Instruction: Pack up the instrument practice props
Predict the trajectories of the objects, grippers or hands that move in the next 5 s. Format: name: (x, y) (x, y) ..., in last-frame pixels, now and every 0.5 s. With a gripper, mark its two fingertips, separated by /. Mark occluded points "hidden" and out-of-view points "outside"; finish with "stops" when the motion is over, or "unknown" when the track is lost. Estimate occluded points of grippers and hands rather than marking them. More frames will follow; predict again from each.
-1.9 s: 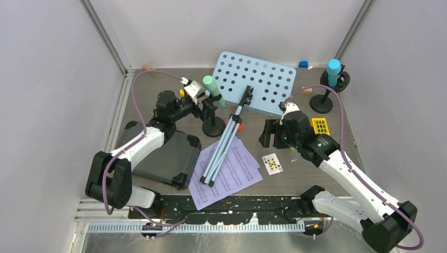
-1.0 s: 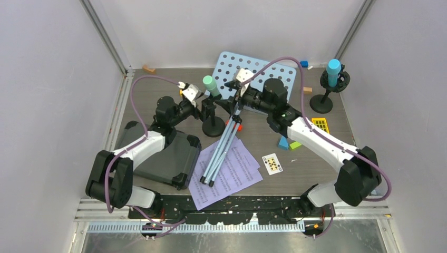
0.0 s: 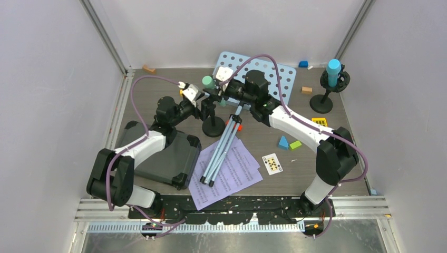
green toy microphone: (214, 91) (213, 87) (216, 80) (240, 76) (257, 103) (249, 144) (241, 155) (236, 151) stops
robot's left gripper: (204, 95)/(215, 105) (209, 99)/(212, 101) (209, 98)/(213, 102) (209, 98)/(214, 102) (207, 95)/(216, 103) (202, 94)/(217, 106) (194, 84)/(211, 98) (192, 86)/(210, 100) (187, 87)/(206, 100) (178, 84)/(199, 96) (163, 97)/(187, 106)
robot's right gripper: (204, 89)/(209, 77) (204, 87)/(209, 76) (207, 77)/(213, 64) (230, 63)/(240, 50) (259, 86)/(272, 82) (254, 120)/(264, 123) (248, 133)/(257, 137) (243, 128)/(257, 135) (254, 121)/(271, 128) (279, 116)/(298, 120) (303, 108)/(327, 111)

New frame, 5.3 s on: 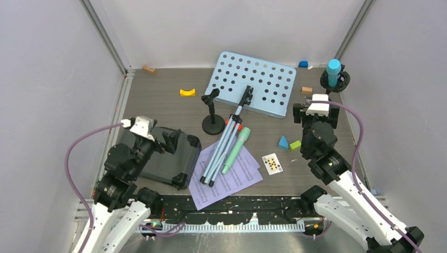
blue toy microphone: (333, 73) (333, 73) (333, 73) (333, 73) (333, 73) (333, 73) (333, 73) (332, 71) (335, 65) (345, 57) (342, 59)
robot's left gripper: (158, 120)/(180, 128) (160, 136)/(181, 144) (160, 139)/(181, 146) (158, 140)/(179, 147) stops
robot's right gripper: (305, 105)/(329, 106) (310, 92)/(333, 93) (321, 86)/(345, 89) (321, 83)/(343, 86) (324, 74)/(347, 78) (323, 69)/(344, 72) (327, 66)/(344, 68) (330, 65)/(344, 66) (333, 58)/(347, 60) (341, 51)/(356, 54) (356, 41)/(372, 46)

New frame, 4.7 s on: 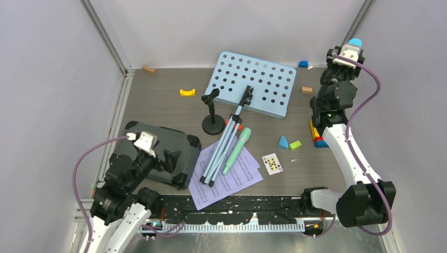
blue toy microphone: (349, 55) (339, 61) (307, 90) (264, 141) (252, 159) (251, 158) (248, 153) (247, 152) (247, 151) (249, 152) (252, 154)
robot's left gripper: (160, 141)/(180, 150) (158, 141)/(179, 150) (157, 140)/(178, 149) (155, 140)/(177, 148) (155, 140)/(177, 148) (155, 140)/(176, 147) (155, 140)/(177, 148) (158, 135)/(180, 137) (156, 147)/(178, 144) (154, 145)/(177, 142) (155, 136)/(178, 134)
robot's right gripper: (348, 46)/(363, 50) (358, 38)/(375, 43) (308, 76)/(318, 80) (273, 131)/(277, 138) (253, 150)/(260, 155) (256, 145)/(264, 150) (254, 139)/(269, 149) (265, 134)/(285, 141) (274, 139)/(295, 144) (274, 143)/(295, 148) (277, 135)/(299, 138)

